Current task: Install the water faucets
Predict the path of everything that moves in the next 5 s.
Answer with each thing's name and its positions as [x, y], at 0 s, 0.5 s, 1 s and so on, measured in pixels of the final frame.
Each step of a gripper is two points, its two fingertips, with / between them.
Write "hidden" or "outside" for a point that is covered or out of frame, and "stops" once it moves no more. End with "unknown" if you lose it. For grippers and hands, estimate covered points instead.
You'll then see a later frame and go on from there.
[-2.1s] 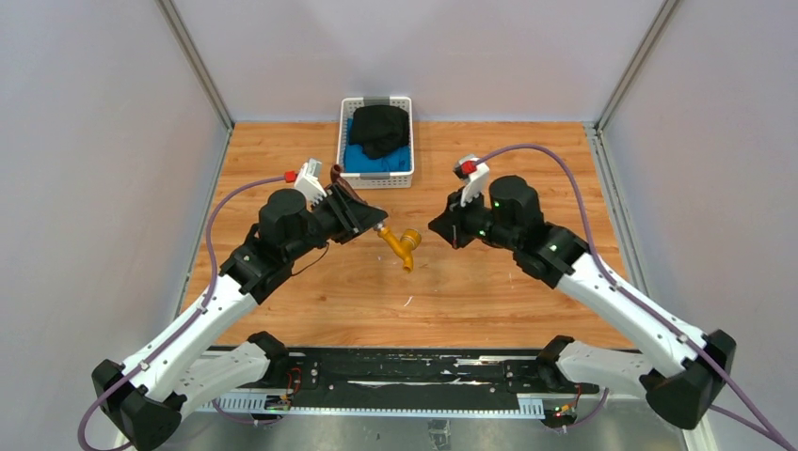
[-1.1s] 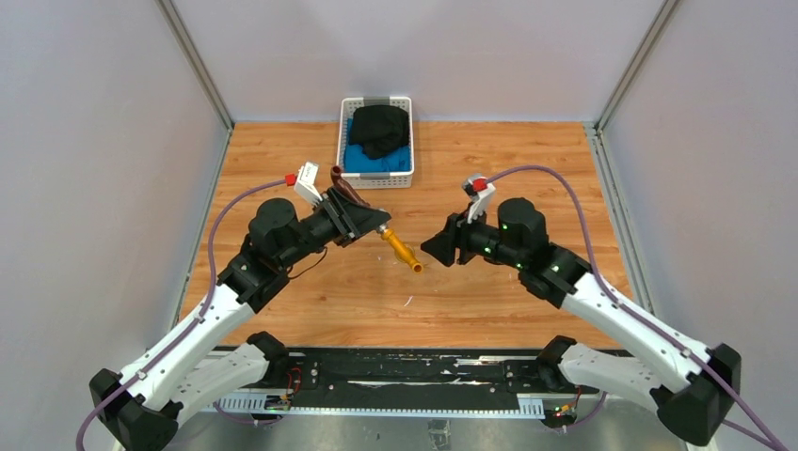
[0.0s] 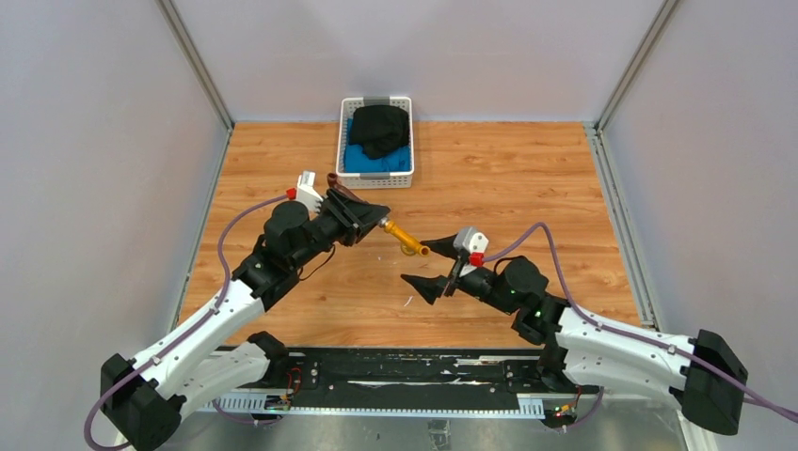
yellow faucet: [405, 239] [406, 240] [402, 256] [389, 254] [387, 245] [387, 243] [393, 249] stops
brown faucet: [349, 196] [350, 194] [359, 202] [337, 209] [328, 203] [329, 199] [342, 201] stops
robot's left gripper: [384, 213]/[387, 206] [387, 213]/[390, 207] [390, 218]/[394, 215] [372, 218]/[375, 216] [356, 219]/[360, 215] [363, 213]/[368, 208] [368, 216]/[374, 211] [377, 216]/[382, 211] stops
robot's right gripper: [402, 272]/[419, 242] [403, 249]/[409, 241] [400, 262]/[404, 258] [401, 255]/[401, 259] [424, 263]/[429, 263] [418, 279]/[439, 255] [412, 284]/[433, 249] [403, 281]/[417, 251] [394, 270]/[392, 257] [395, 254]/[395, 244] [398, 248]/[404, 241]

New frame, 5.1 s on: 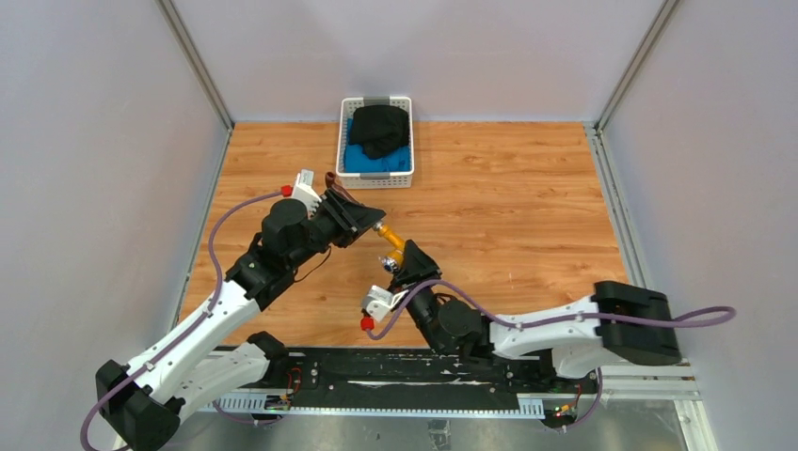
yellow faucet: [394, 247] [383, 247] [378, 247] [377, 248] [377, 248] [375, 246] [381, 237] [391, 232] [394, 231] [396, 234] [387, 236]
brown faucet: [347, 197] [340, 192] [333, 193] [329, 197] [329, 197] [332, 191] [328, 190] [329, 195] [329, 201] [330, 203] [318, 207]
robot's left gripper: [377, 216]/[382, 210] [371, 209]/[375, 206] [367, 214]/[371, 211] [359, 213]/[362, 209] [358, 215]/[362, 210] [360, 213]/[364, 209] [362, 205]/[364, 201] [367, 206]/[369, 204] [369, 207]/[371, 201] [368, 207]/[369, 204] [358, 207]/[359, 206]
robot's right gripper: [398, 249]/[404, 241] [390, 260]/[396, 251] [392, 260]/[399, 245] [392, 273]/[412, 244] [370, 269]/[391, 241] [364, 253]/[373, 246] [374, 242]/[381, 236] [387, 240]/[390, 236] [391, 239]/[394, 235] [392, 240]/[395, 237] [394, 233]/[392, 242]

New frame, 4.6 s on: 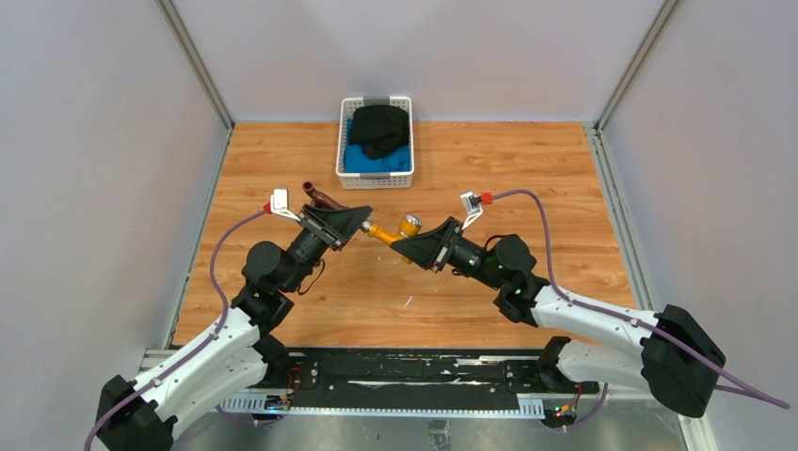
yellow faucet: [397, 235] [383, 237] [387, 239] [392, 242] [395, 244] [395, 245] [393, 246] [388, 244] [383, 242] stops
brown faucet: [330, 203] [313, 209] [322, 205] [331, 201] [339, 198] [339, 198] [340, 200] [333, 199] [327, 197] [322, 195] [320, 194]
robot's left gripper: [367, 207]/[368, 205] [352, 208]/[354, 206] [354, 202]/[358, 196] [366, 212]/[371, 205] [370, 214]/[375, 208] [371, 216]/[375, 209] [372, 221]/[376, 214] [377, 214]/[380, 209] [381, 207]/[382, 202] [358, 200]/[359, 199] [343, 201]/[345, 198]
robot's right gripper: [393, 241]/[395, 240] [401, 233]/[399, 243] [452, 241]/[465, 224] [427, 277]/[442, 240] [407, 264]/[422, 237] [387, 261]/[403, 240] [386, 251]/[392, 244] [390, 249]/[396, 242] [398, 240]/[403, 234] [380, 233]/[376, 241] [425, 242]/[435, 235]

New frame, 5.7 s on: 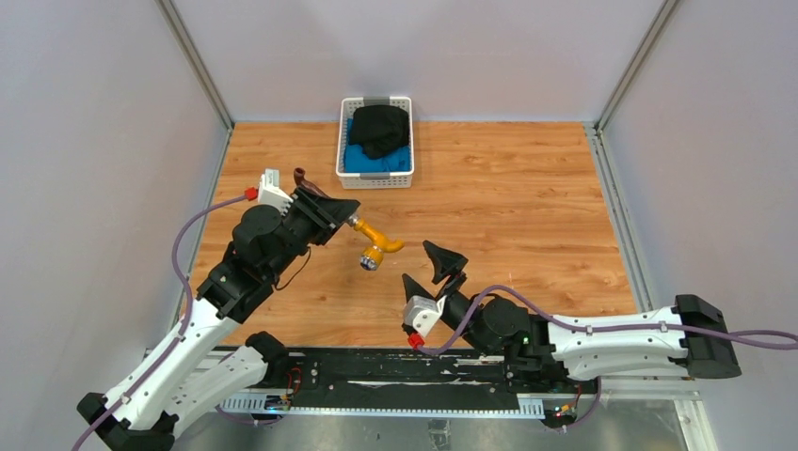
robot's right gripper: [403, 273]/[422, 242] [370, 263]/[385, 241] [365, 249]/[373, 240] [376, 244]/[388, 228] [386, 237]/[390, 236] [424, 224]/[433, 221] [404, 273]/[428, 236] [386, 269]/[394, 253] [375, 252]/[379, 244] [375, 245]/[377, 242] [381, 246]/[387, 238]

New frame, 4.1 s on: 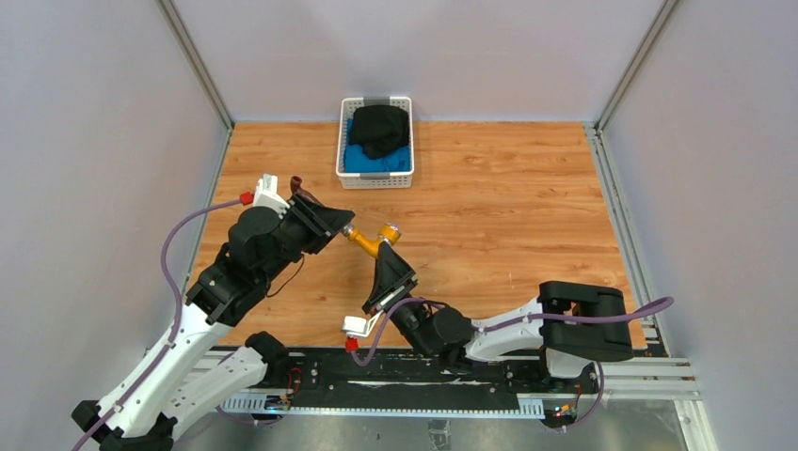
yellow faucet: [375, 243] [378, 241] [373, 240] [363, 242] [361, 247] stops
robot's left gripper: [345, 217]/[351, 211] [346, 214]/[351, 208] [353, 210]/[358, 204] [339, 199]/[342, 195] [327, 210]/[331, 205] [335, 215]/[341, 209] [338, 217]/[343, 211] [339, 212]/[344, 206] [340, 206]/[344, 201] [344, 216]/[349, 211] [345, 214]/[350, 208]
robot's right gripper: [375, 249]/[378, 244] [374, 247]/[379, 242] [380, 249]/[385, 241] [361, 246]/[360, 245] [395, 251]/[404, 236] [386, 285]/[400, 256] [363, 269]/[369, 255] [365, 251]/[368, 247] [371, 249]/[376, 241] [372, 262]/[381, 247] [374, 279]/[382, 257]

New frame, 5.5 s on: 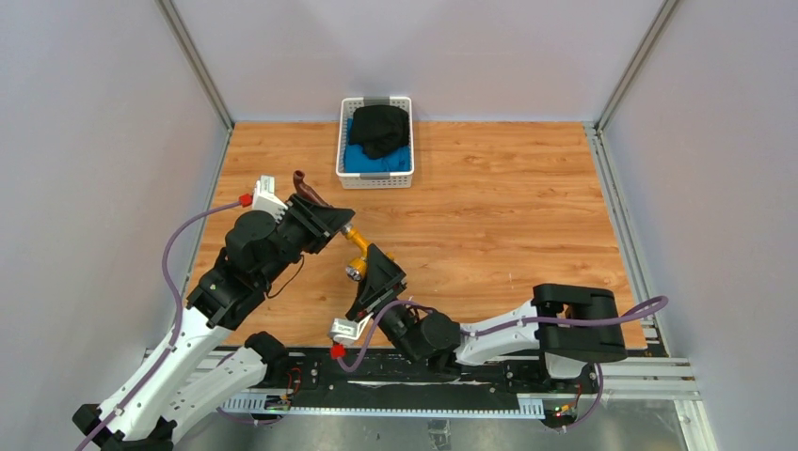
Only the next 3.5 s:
yellow faucet: [362, 252] [359, 252] [359, 253] [359, 254] [400, 268] [442, 268] [465, 264] [476, 265]
brown faucet: [314, 197] [315, 196] [319, 196] [313, 198] [384, 212] [450, 214] [478, 218] [490, 225]
robot's left gripper: [346, 215]/[351, 209] [346, 214]/[351, 209] [349, 217]/[353, 211] [342, 217]/[347, 212] [377, 232]/[384, 227] [457, 239]/[464, 238] [466, 236]/[483, 237] [443, 212]/[472, 220]
robot's right gripper: [360, 255]/[366, 246] [362, 250]/[367, 246] [361, 259]/[369, 251] [380, 268]/[402, 247] [455, 245]/[482, 233] [492, 241]/[520, 234] [502, 246]/[530, 240] [506, 238]/[546, 235]

